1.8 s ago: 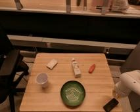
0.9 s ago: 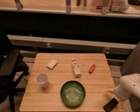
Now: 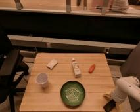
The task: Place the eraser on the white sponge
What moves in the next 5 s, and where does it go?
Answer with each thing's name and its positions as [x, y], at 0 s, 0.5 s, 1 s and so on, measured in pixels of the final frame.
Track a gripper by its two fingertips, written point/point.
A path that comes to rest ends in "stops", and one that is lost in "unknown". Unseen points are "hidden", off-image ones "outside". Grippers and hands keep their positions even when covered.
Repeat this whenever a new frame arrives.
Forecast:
black rectangular eraser: [111, 105] [107, 102] [109, 105] [110, 103] [109, 103] [109, 101] [109, 99] [108, 97] [106, 93] [103, 90] [100, 87]
robot's right gripper: [117, 111]/[106, 99] [112, 106]/[109, 103] [112, 105]/[111, 104] [112, 103]/[111, 102] [111, 102]/[110, 101] [111, 100]/[110, 99] [111, 98]/[110, 97] [111, 96]/[110, 95] [108, 91]/[107, 90] [105, 88]/[104, 87] [101, 84]/[100, 83]

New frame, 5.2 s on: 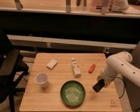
black rectangular eraser: [99, 85] [95, 82] [91, 80] [86, 77] [81, 74] [76, 72] [71, 70] [68, 67] [65, 65] [63, 62] [63, 61]
robot's right gripper: [101, 83]/[100, 83] [97, 80]/[96, 79] [93, 77]/[92, 77] [88, 75]/[88, 74] [82, 71]/[81, 71] [77, 69]/[76, 68] [72, 68]/[71, 67] [69, 66]/[68, 65] [66, 63]/[65, 62] [65, 60]/[64, 60] [64, 59]/[63, 59]

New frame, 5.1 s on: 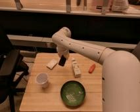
black rectangular eraser: [63, 60] [60, 61] [58, 61] [55, 62] [53, 62] [52, 62] stops
robot's right gripper: [64, 59]/[63, 59] [61, 59]/[60, 59] [60, 59]/[59, 59] [57, 60]/[56, 60] [53, 60]/[52, 60] [52, 60]/[51, 60] stops

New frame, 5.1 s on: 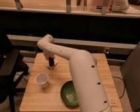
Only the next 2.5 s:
robot's right gripper: [51, 60]/[50, 60] [51, 60]/[50, 60] [54, 60]/[48, 61] [54, 59]/[47, 61] [54, 59]/[47, 61] [56, 59]/[45, 61]

